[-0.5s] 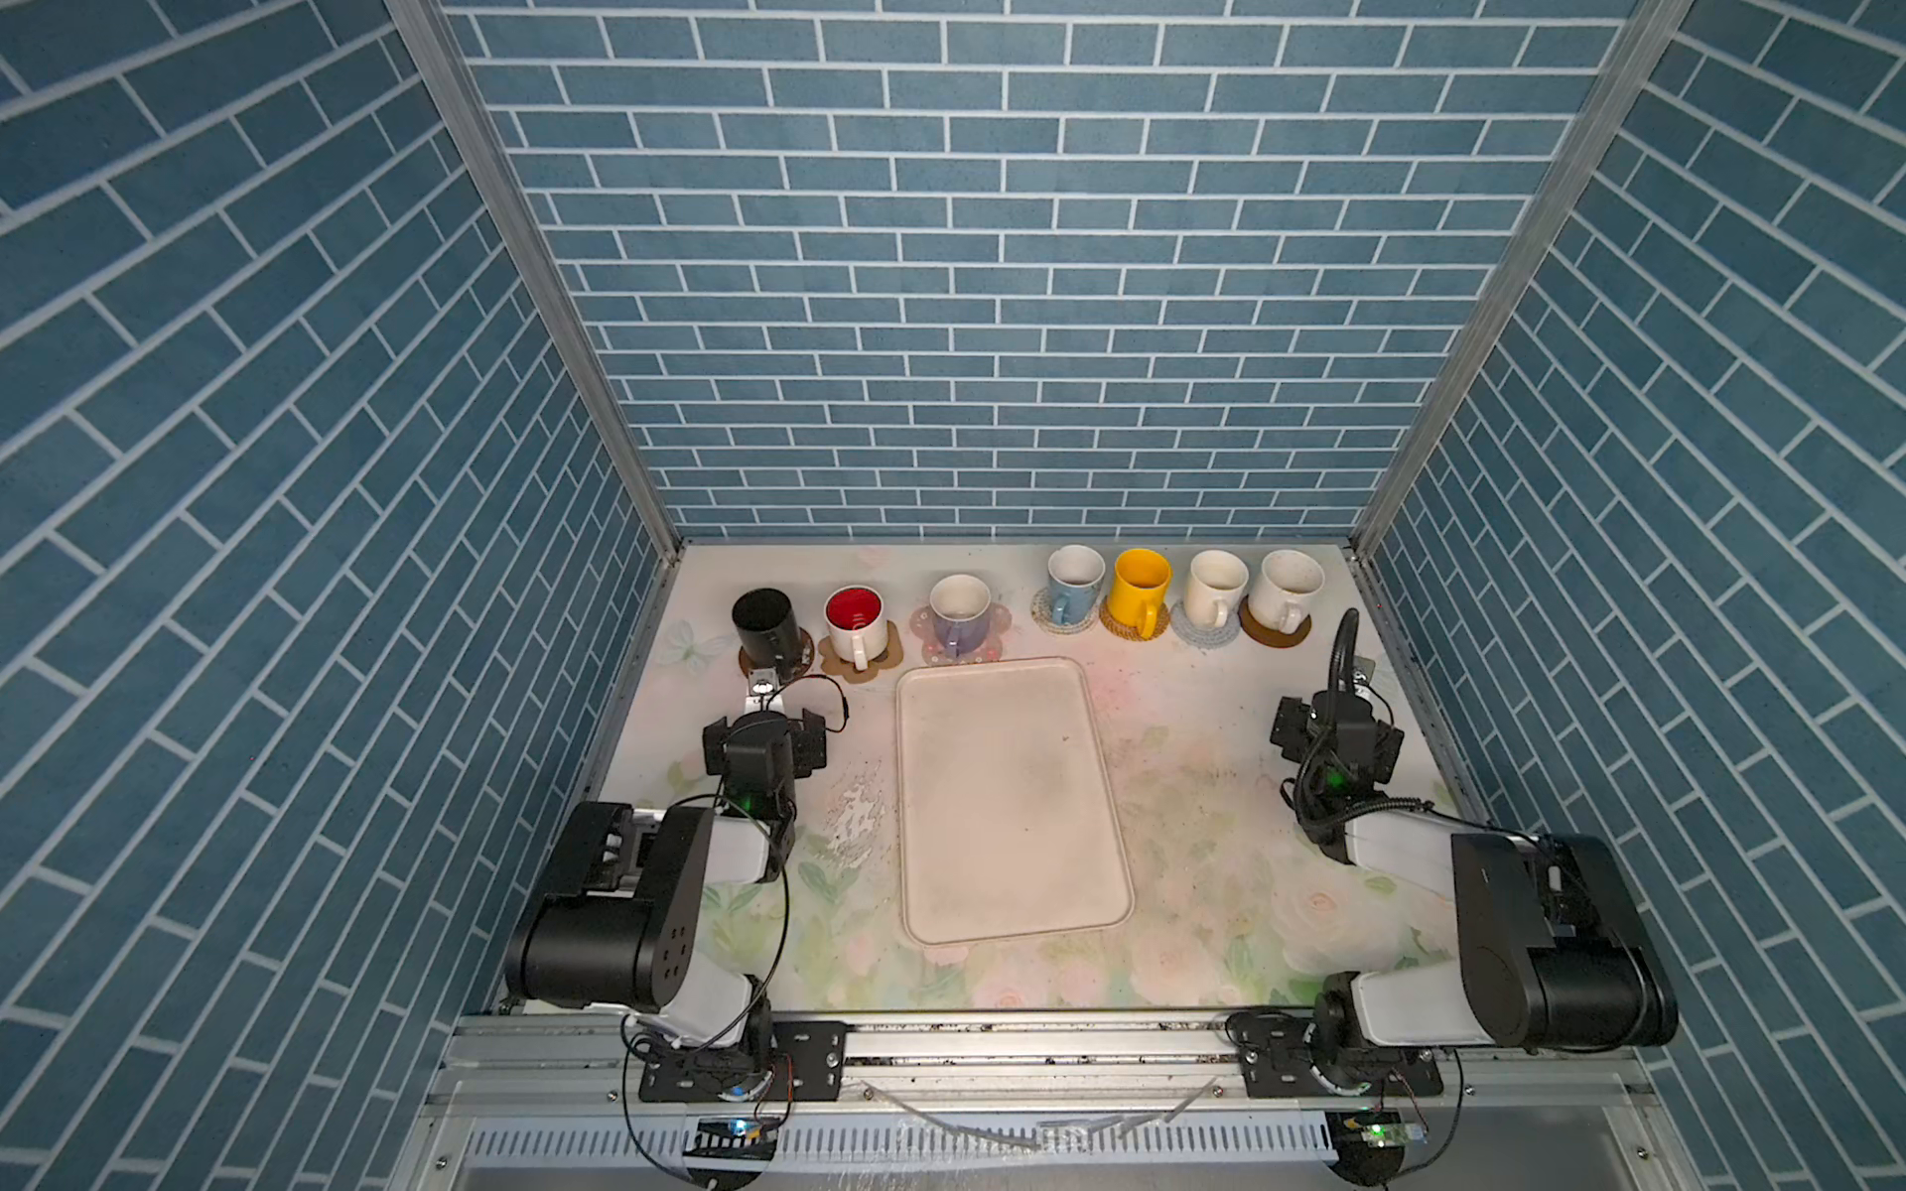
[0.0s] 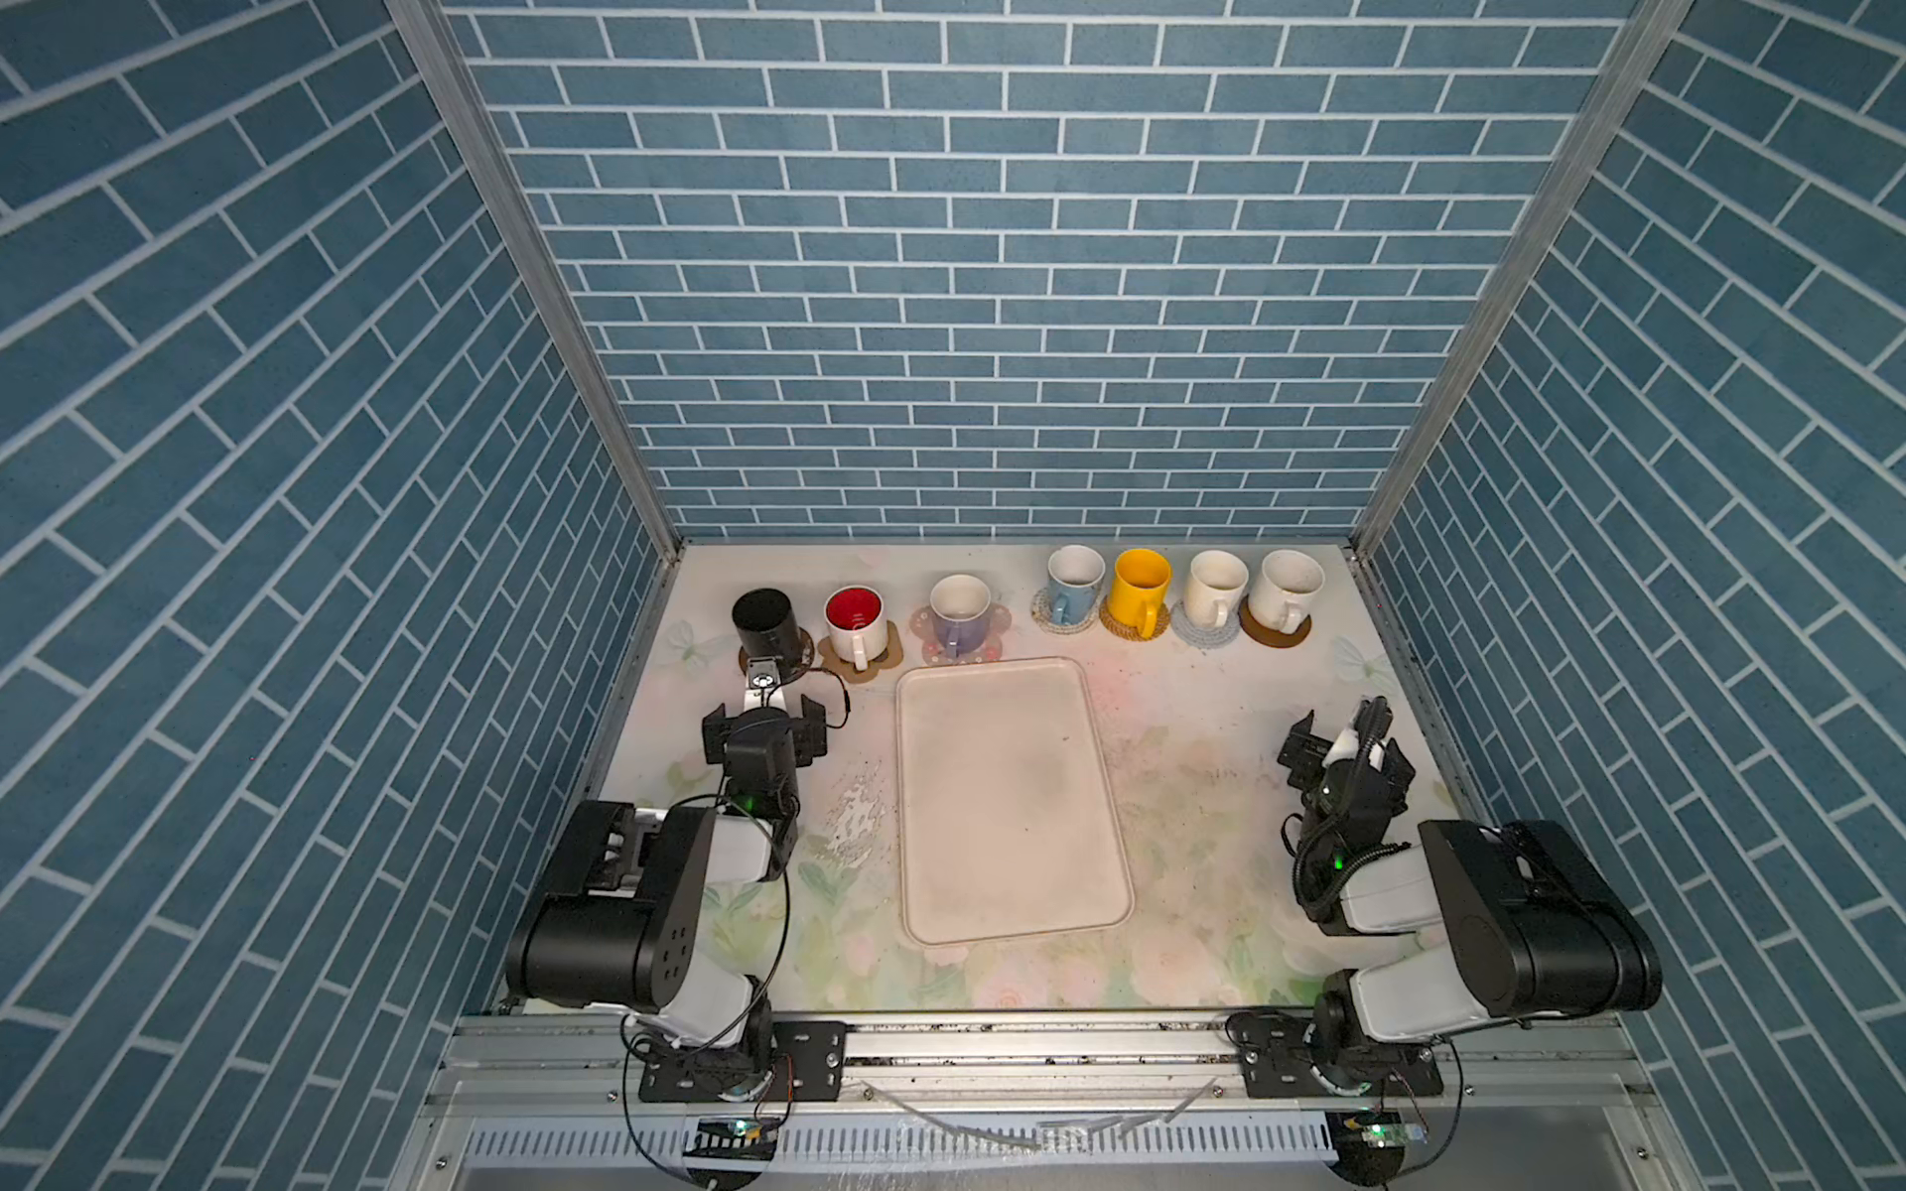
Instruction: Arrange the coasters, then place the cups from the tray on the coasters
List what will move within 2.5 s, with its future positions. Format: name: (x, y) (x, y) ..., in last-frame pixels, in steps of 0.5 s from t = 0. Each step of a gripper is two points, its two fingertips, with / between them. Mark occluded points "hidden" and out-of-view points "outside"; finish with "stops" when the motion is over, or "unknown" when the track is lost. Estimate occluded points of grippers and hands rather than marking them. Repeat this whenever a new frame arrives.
robot's right gripper: (1313, 716)/(1386, 743) (1262, 720)/(1333, 725) (1279, 693)/(1351, 704) stops

